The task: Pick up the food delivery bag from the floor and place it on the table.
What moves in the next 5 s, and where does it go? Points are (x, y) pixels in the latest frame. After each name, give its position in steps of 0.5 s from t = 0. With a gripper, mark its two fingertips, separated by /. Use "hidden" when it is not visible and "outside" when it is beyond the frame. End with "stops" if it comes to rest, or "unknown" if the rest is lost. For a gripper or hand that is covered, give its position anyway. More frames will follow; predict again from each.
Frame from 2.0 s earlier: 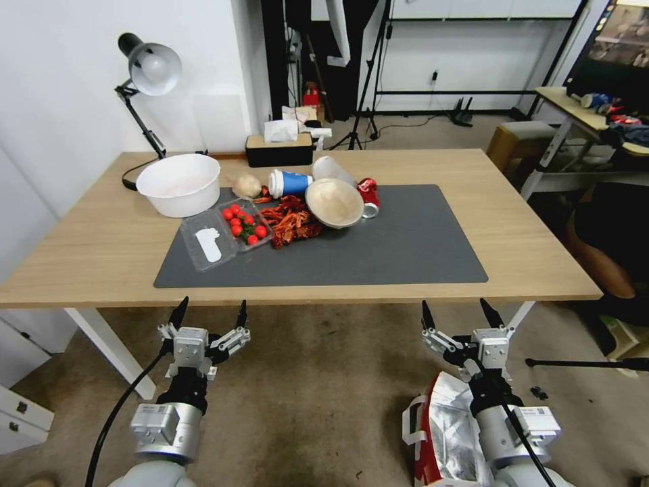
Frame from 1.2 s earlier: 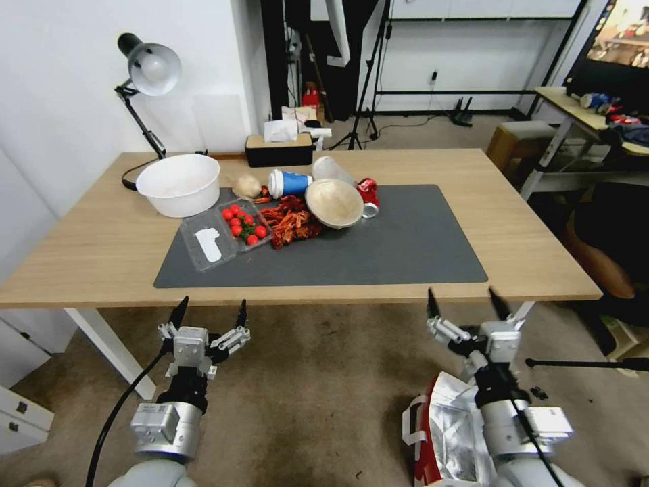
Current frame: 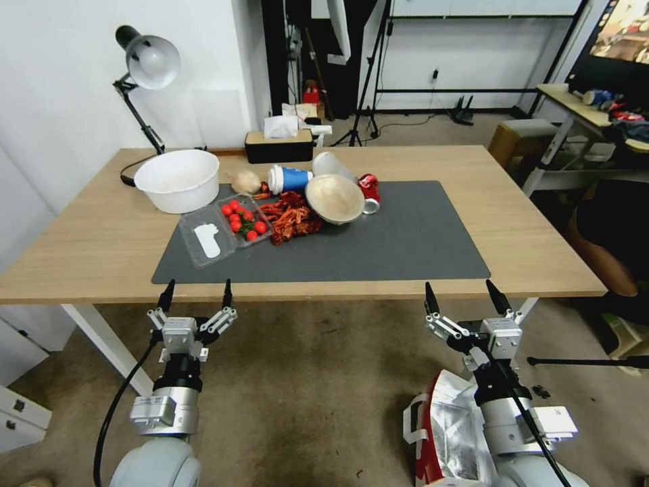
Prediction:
red and white delivery bag: (460, 437) (463, 434) (467, 432) (469, 430) (472, 428) (475, 427) (478, 425) (483, 423) (486, 422) (490, 420) (492, 418)

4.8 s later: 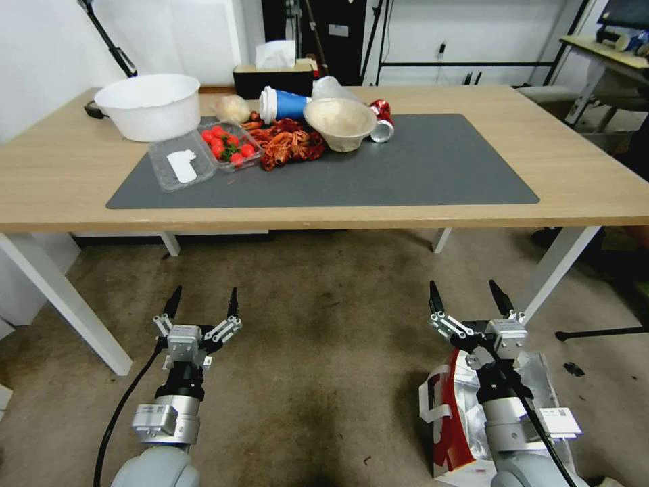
red and white delivery bag: (491, 419) (495, 417) (499, 415) (503, 412) (508, 409) (513, 406) (518, 403) stops
robot's left gripper: (183, 287)/(236, 289) (178, 285)/(232, 287) (174, 283)/(229, 284) (172, 282)/(227, 284) (171, 281)/(226, 283) (173, 282)/(228, 284) (176, 283)/(230, 285) (174, 282)/(228, 284) (159, 275)/(218, 275) (158, 278)/(216, 277) (156, 284)/(213, 283)
robot's right gripper: (491, 282)/(433, 282) (489, 282)/(432, 283) (488, 283)/(431, 284) (488, 284)/(430, 286) (486, 284)/(429, 286) (484, 287)/(428, 288) (484, 289)/(428, 290) (485, 287)/(429, 288) (499, 279)/(441, 280) (543, 285)/(479, 286) (608, 303)/(538, 300)

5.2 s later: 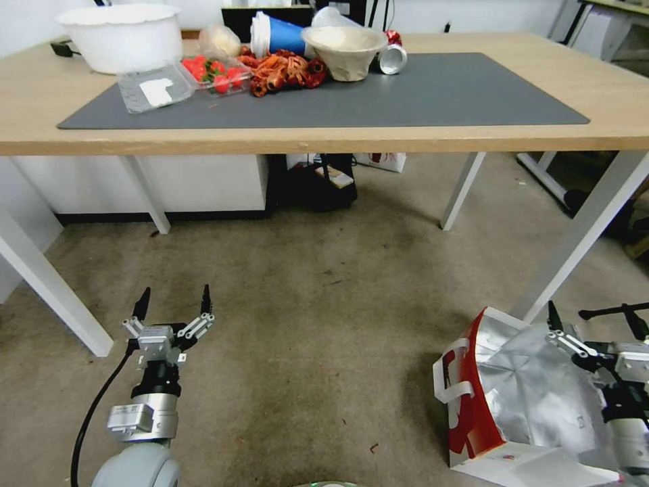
red and white delivery bag: (522, 400) (522, 400) (522, 400) (522, 400) (522, 400) (522, 399) (521, 398) (517, 394) (493, 402) (460, 393) (435, 376)
robot's right gripper: (623, 305)/(551, 302) outside/(578, 319) (643, 334)/(578, 333) (621, 338)/(566, 336) (600, 339)/(560, 337) (578, 343)/(568, 342) (575, 343)/(575, 343) (569, 336)/(569, 336) (527, 312)/(527, 312) (482, 294)/(482, 294) (463, 260)/(463, 260)

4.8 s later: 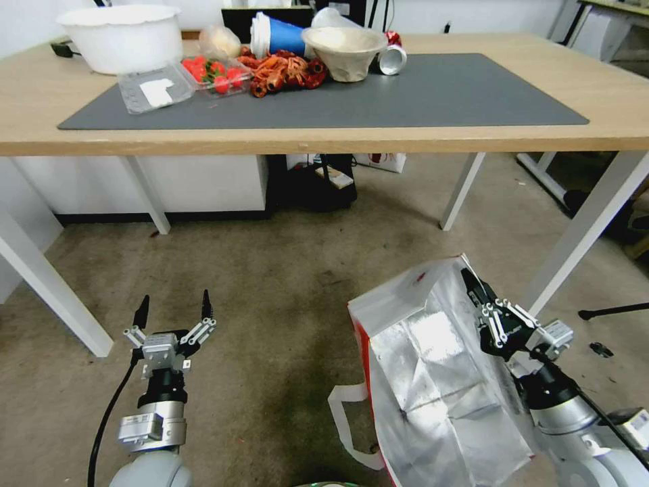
red and white delivery bag: (438, 381) (429, 368) (425, 368) (428, 380) (434, 389) (439, 396) (443, 401) stops
robot's left gripper: (149, 296)/(206, 290) (155, 288)/(212, 286) (141, 282)/(202, 280) (139, 283)/(200, 280) stops
robot's right gripper: (470, 279)/(469, 279) (465, 251)/(465, 251) (470, 253)/(470, 253) (487, 267)/(487, 267) (493, 281)/(493, 282) (497, 290)/(497, 290) (502, 296)/(502, 296) (507, 294)/(507, 295) stops

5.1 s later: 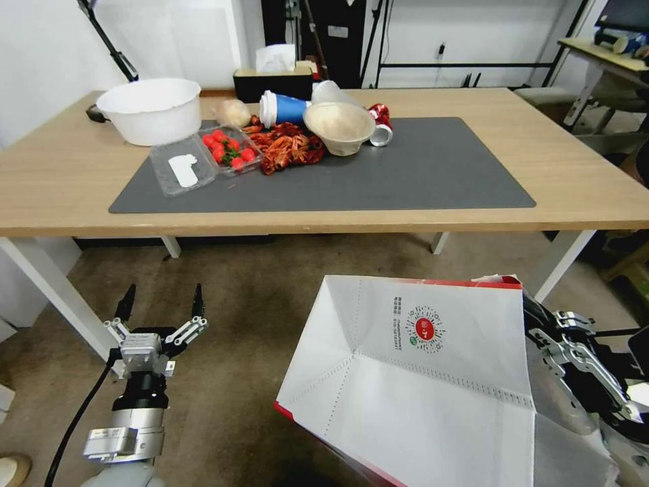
red and white delivery bag: (446, 403) (446, 404) (444, 404) (444, 404) (442, 405) (441, 405) (439, 406) (439, 406) (439, 406) (434, 384) (446, 325)
robot's left gripper: (136, 285)/(200, 284) (138, 285)/(201, 285) (137, 284)/(201, 284) (138, 284)/(201, 284) (138, 284)/(201, 284) (140, 286)/(202, 286) (145, 287)/(207, 288) (148, 287)/(209, 288) (152, 284)/(214, 287) (150, 285)/(212, 288) (158, 286)/(219, 290)
robot's right gripper: (509, 300)/(509, 300) (509, 301)/(509, 301) (505, 303)/(505, 304) (504, 303)/(504, 303) (503, 303)/(503, 304) (503, 304)/(503, 304) (500, 307)/(500, 307) (502, 307)/(502, 307) (501, 306)/(501, 306) (517, 273)/(517, 274) (561, 176)/(561, 176)

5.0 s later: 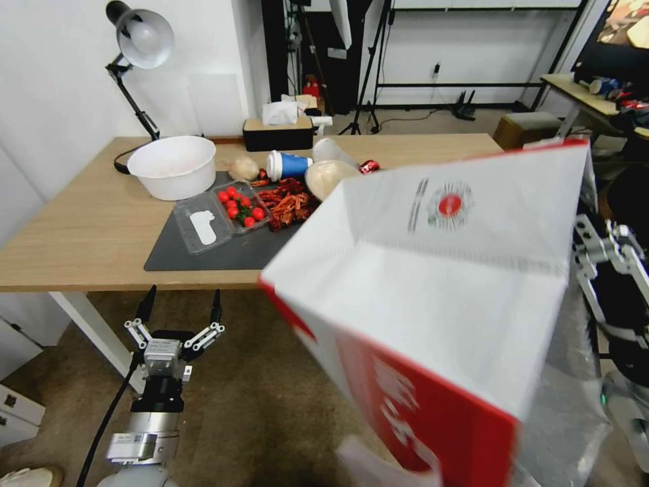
red and white delivery bag: (446, 325) (469, 270) (483, 233) (491, 207) (499, 181) (501, 167) (492, 167) (485, 174) stops
robot's left gripper: (158, 286)/(219, 290) (162, 286)/(224, 291) (169, 287)/(230, 293) (175, 290)/(235, 296) (182, 293)/(242, 300) (187, 295)/(247, 302) (191, 296)/(250, 304) (190, 297)/(249, 304) (187, 297)/(247, 303) (186, 297)/(247, 304) (176, 298)/(235, 303)
robot's right gripper: (561, 176)/(561, 176) (590, 113)/(590, 113) (633, 69)/(633, 69) outside (624, 70)/(624, 70) (614, 86)/(614, 86) (608, 92)/(599, 78) (611, 96)/(588, 69) (623, 96)/(594, 76) (616, 122)/(576, 119) (558, 203)/(507, 205)

